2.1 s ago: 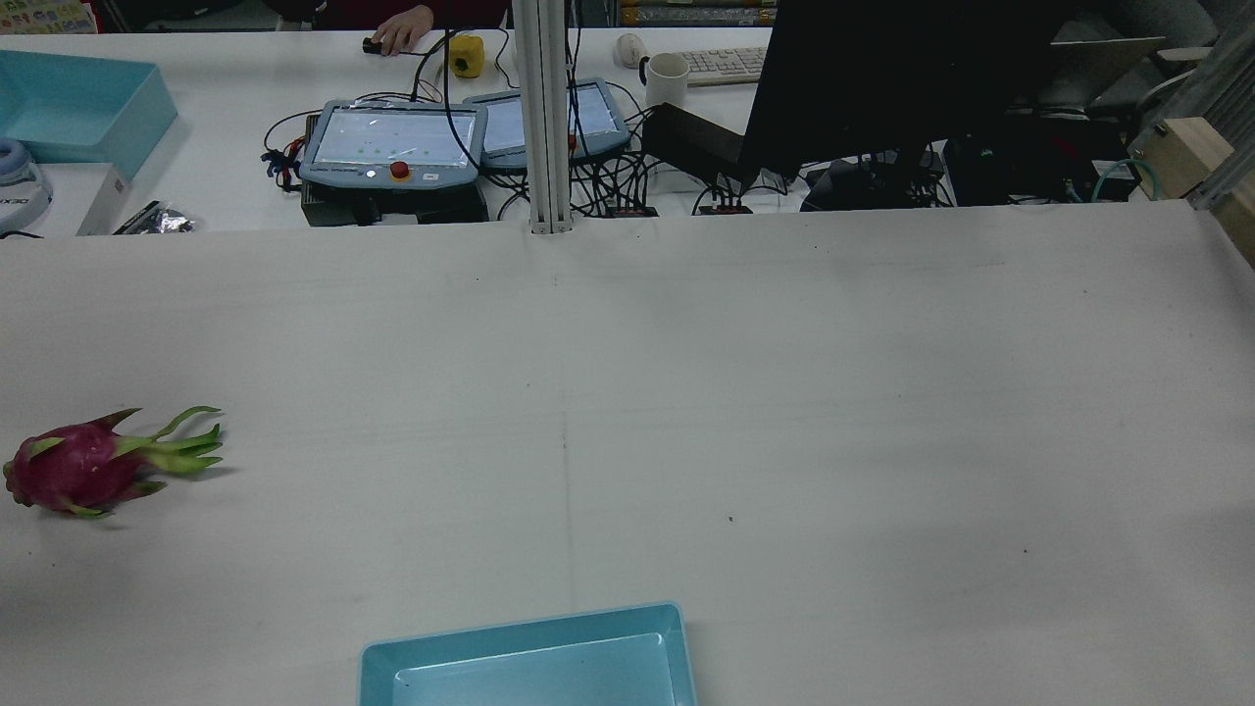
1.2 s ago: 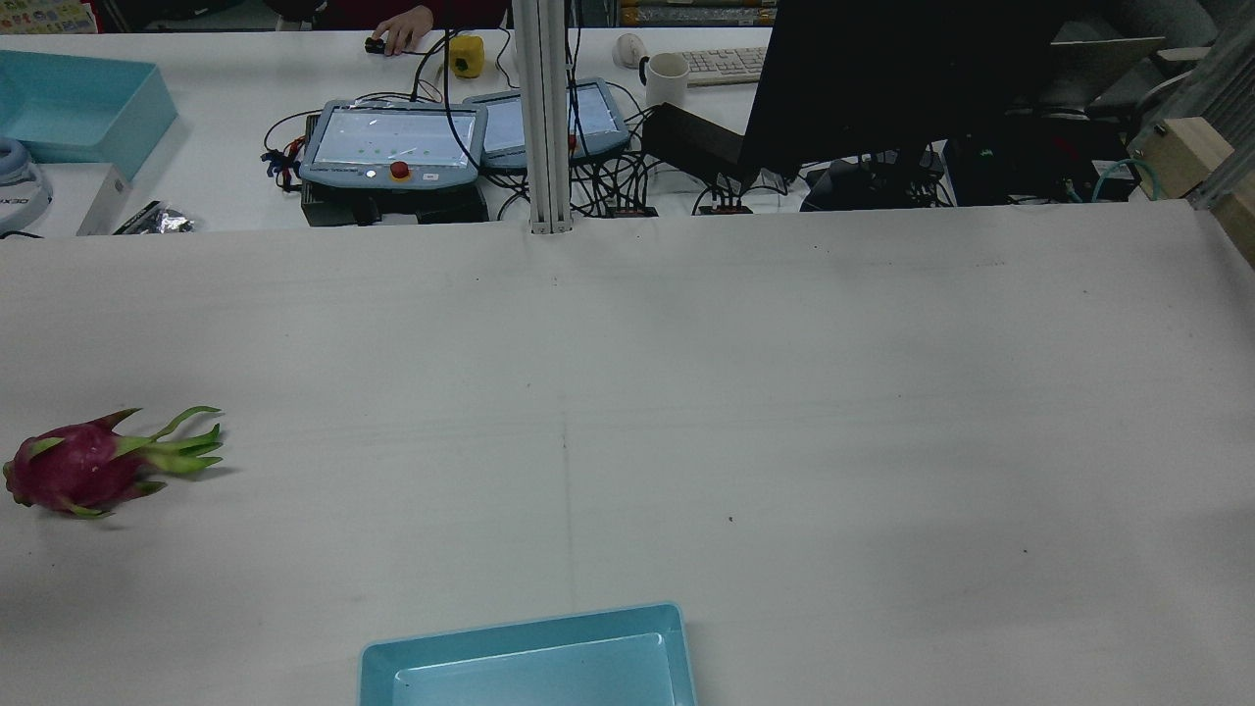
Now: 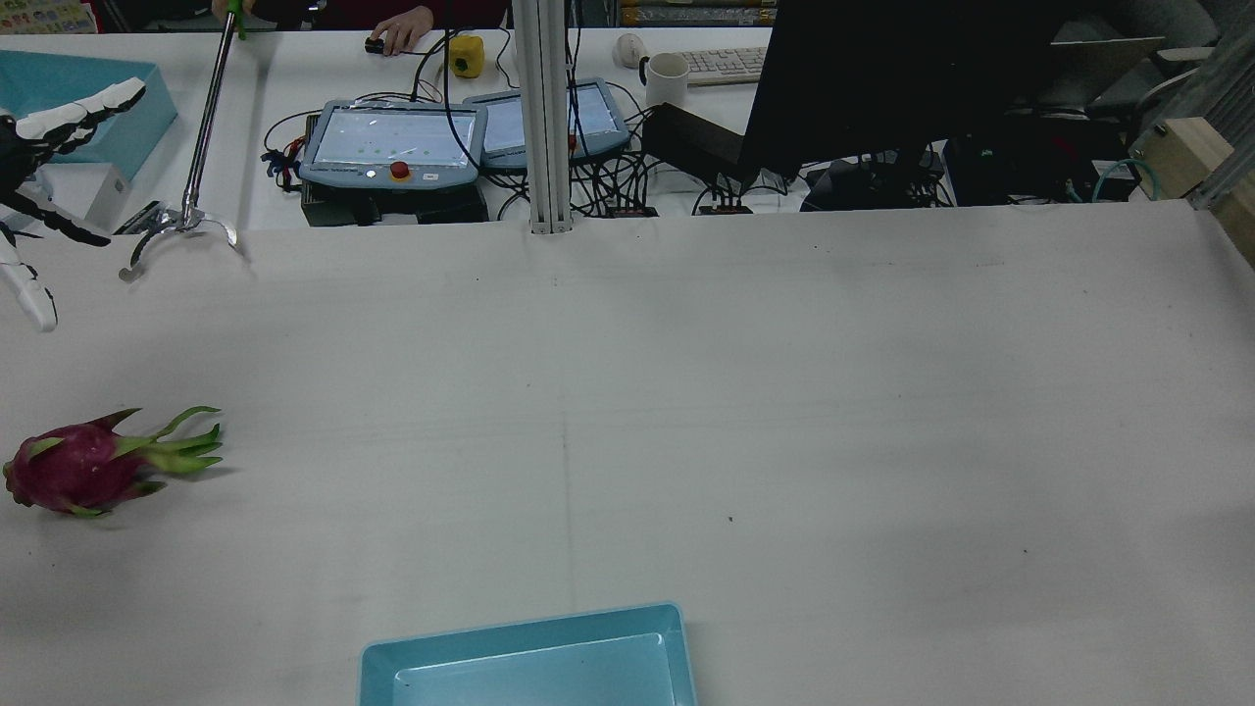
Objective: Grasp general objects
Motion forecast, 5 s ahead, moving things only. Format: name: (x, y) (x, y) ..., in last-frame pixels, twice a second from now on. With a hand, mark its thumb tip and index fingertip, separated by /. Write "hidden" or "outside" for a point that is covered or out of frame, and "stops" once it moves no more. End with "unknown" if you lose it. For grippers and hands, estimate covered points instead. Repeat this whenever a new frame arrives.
robot hand: (49, 326)/(108, 241) (77, 320)/(136, 163) (114, 350)/(149, 188) (147, 383)/(161, 215) (166, 422)/(168, 253) (148, 451)/(149, 285) (80, 490)/(94, 308) (98, 485)/(96, 310) (115, 480)/(98, 312) (130, 478)/(101, 315) (133, 485)/(104, 322)

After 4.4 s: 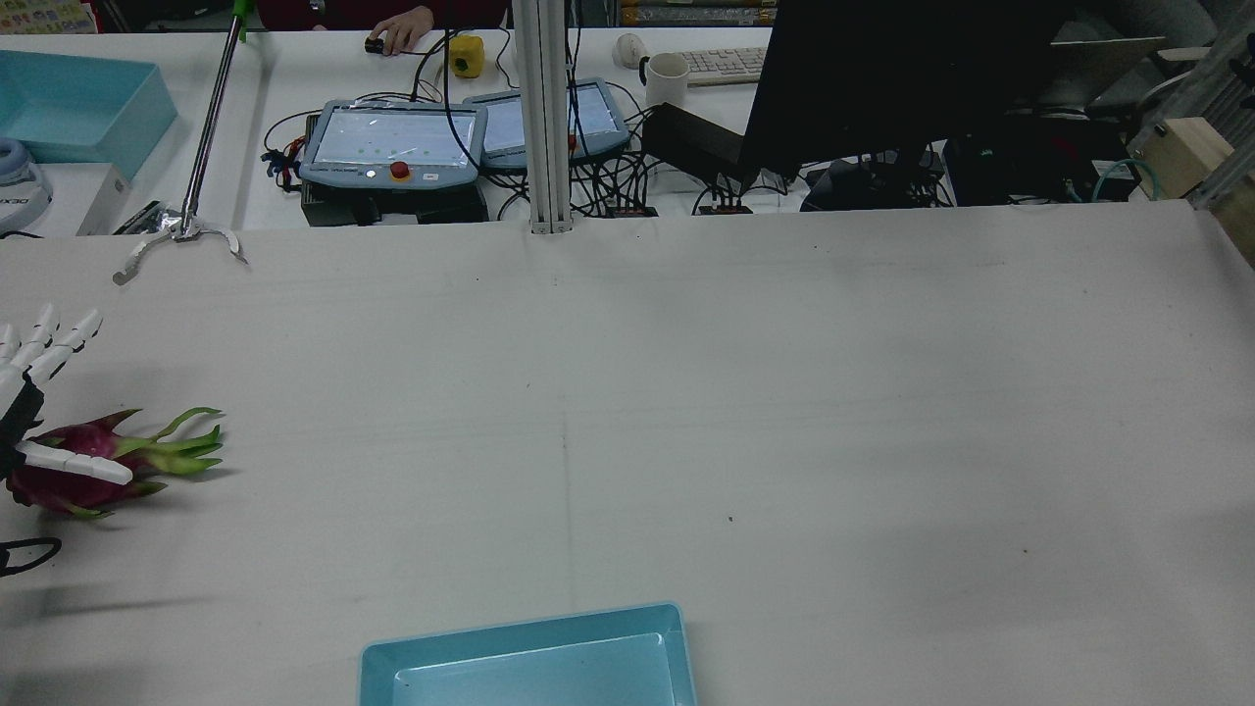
pink dragon fruit: (100, 465) (102, 466) (103, 466) (105, 467) (109, 467) (113, 467) (117, 467) (123, 468) (133, 469) stops
robot hand: (129, 477)/(100, 314) (132, 483)/(104, 321) (136, 490)/(108, 328) (139, 500)/(112, 343) (141, 512)/(118, 367) (144, 524)/(124, 392) (153, 524)/(132, 391) (164, 520)/(141, 377) (183, 519)/(161, 373) (195, 510)/(167, 396) (182, 491)/(155, 417)

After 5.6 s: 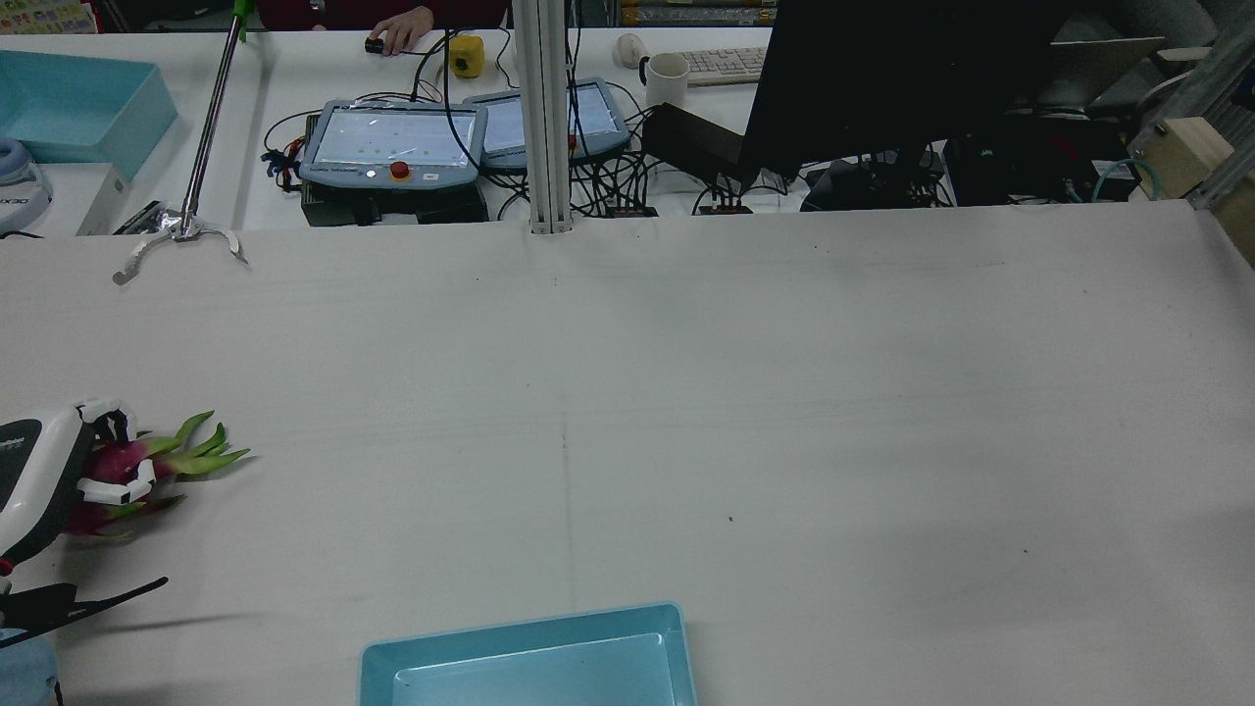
pink dragon fruit: (128, 481) (134, 451) (146, 416) (193, 384) (276, 364) (361, 347) (442, 337) (523, 344) (603, 391) (681, 493) (740, 577)
robot hand: (147, 465)/(129, 437) (155, 430)/(136, 406) (163, 388)/(144, 366) (206, 347)/(191, 327) (289, 324)/(284, 303) (369, 303)/(380, 281) (448, 289)/(467, 273) (532, 296)/(551, 284) (610, 349)/(631, 320) (685, 465)/(714, 421) (755, 567)/(783, 512)

